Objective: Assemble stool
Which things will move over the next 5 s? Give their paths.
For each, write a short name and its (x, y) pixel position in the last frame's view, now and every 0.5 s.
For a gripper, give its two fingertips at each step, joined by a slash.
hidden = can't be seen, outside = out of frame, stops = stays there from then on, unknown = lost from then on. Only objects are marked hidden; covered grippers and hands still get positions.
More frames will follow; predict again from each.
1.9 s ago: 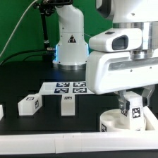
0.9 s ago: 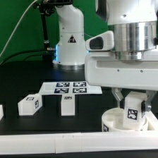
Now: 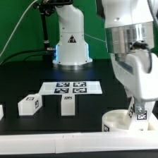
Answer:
white stool leg: (139, 115) (139, 116) (139, 115) (139, 115) (139, 115) (139, 115) (139, 115) (139, 115) (139, 115) (139, 115) (135, 116)
gripper: (133, 106)/(139, 112) (140, 108)/(134, 112) (144, 100)/(141, 111) (145, 89)/outside (137, 89)/outside (133, 90)/outside (134, 93)/outside (146, 105)/(152, 96) (143, 108)/(146, 99) (138, 114)/(141, 107) (134, 113)/(142, 109)

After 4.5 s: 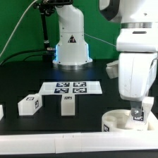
white stool leg: (139, 115) (135, 116) (131, 117) (126, 117) (120, 116) (113, 115) (112, 114) stops
round white stool seat: (125, 124) (124, 123) (125, 121) (125, 119) (125, 119) (125, 121) (125, 123) stops
gripper: (138, 114)/(141, 107) (134, 113)/(142, 109) (122, 115)/(137, 113) (117, 116)/(135, 116) (111, 113)/(127, 116) (106, 110)/(117, 115) (104, 110)/(114, 114) (98, 87)/(119, 90) (97, 87)/(118, 90) (73, 88)/(97, 91) (52, 92)/(80, 94)

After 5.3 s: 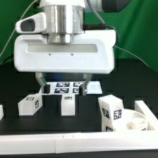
white stool leg: (68, 104) (68, 104) (68, 104) (68, 104) (68, 104) (68, 104) (68, 104) (68, 104) (68, 104) (67, 96) (67, 75)
gripper: (47, 95)/(77, 96) (46, 96)/(76, 96) (49, 93)/(77, 91) (48, 91)/(75, 90) (52, 93)/(77, 94) (53, 96)/(78, 96) (52, 98)/(76, 98) (57, 103)/(81, 104) (61, 104)/(75, 104) (61, 104)/(73, 104) (62, 72)/(75, 73)

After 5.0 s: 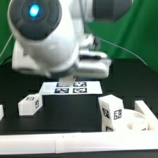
white stool leg: (67, 75) (74, 72) (105, 61) (120, 66) (130, 76) (139, 86) (140, 91) (141, 96) (142, 100) (143, 101) (144, 102)
gripper: (62, 72)/(75, 73) (66, 74)/(80, 75) (106, 55)/(122, 56) (117, 66)/(134, 66) (139, 73)/(156, 72) (130, 78)/(147, 77) (128, 80)/(144, 79) (131, 87)/(148, 87) (136, 94)/(152, 93) (136, 96)/(153, 95) (136, 95)/(153, 95)

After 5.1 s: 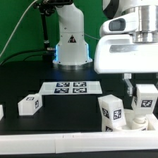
white stool leg: (145, 102) (145, 104) (145, 105) (145, 106) (145, 107) stops
gripper: (137, 96)/(153, 95) (138, 99)/(154, 98) (137, 99)/(153, 98) (136, 99)/(152, 99) (137, 101)/(153, 101) (136, 101)/(153, 100) (129, 101)/outside (129, 101)/outside (123, 93)/(156, 92) (122, 94)/(155, 96) (131, 99)/outside

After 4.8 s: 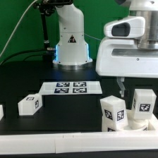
white stool leg: (115, 114) (115, 114) (114, 114) (111, 112) stops
white stool leg: (144, 107) (144, 107) (143, 106) (140, 107) stops
gripper: (129, 97)/outside (132, 99)/outside (137, 99)/(153, 103) (137, 100)/(149, 105) (140, 100)/(147, 105) (140, 99)/(148, 107) (136, 89)/(157, 93) (132, 86)/outside (128, 83)/outside (136, 84)/outside (134, 88)/(152, 82)

